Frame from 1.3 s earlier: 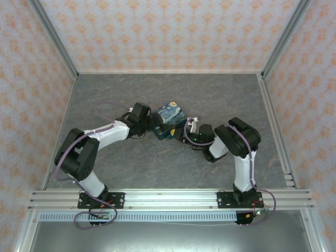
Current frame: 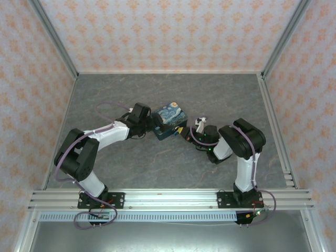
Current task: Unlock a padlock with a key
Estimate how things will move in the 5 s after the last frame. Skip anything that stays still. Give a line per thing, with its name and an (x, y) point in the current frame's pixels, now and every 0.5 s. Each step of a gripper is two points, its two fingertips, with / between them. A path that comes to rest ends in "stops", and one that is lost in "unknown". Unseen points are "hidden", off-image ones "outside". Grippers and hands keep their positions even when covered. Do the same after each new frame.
small blue padlock: (176, 132) (181, 134) (188, 134) (196, 149) (200, 163) stops
robot's left gripper: (148, 128)/(161, 121) (146, 128)/(160, 121) (131, 119)/(146, 111) (124, 119)/(141, 115) (122, 122)/(140, 118) (119, 120)/(137, 117) (101, 114)/(123, 111) (98, 120)/(119, 119) (104, 117)/(123, 117) (101, 116)/(119, 115) (101, 116)/(120, 115)
robot's right gripper: (177, 130)/(178, 130) (183, 132)/(183, 132) (190, 132)/(190, 132) (198, 147)/(198, 147) (199, 158)/(199, 158) (199, 144)/(205, 144) (216, 129)/(230, 126) (223, 124)/(243, 123) (222, 120)/(240, 119) (224, 116)/(242, 116) (223, 117)/(241, 116)

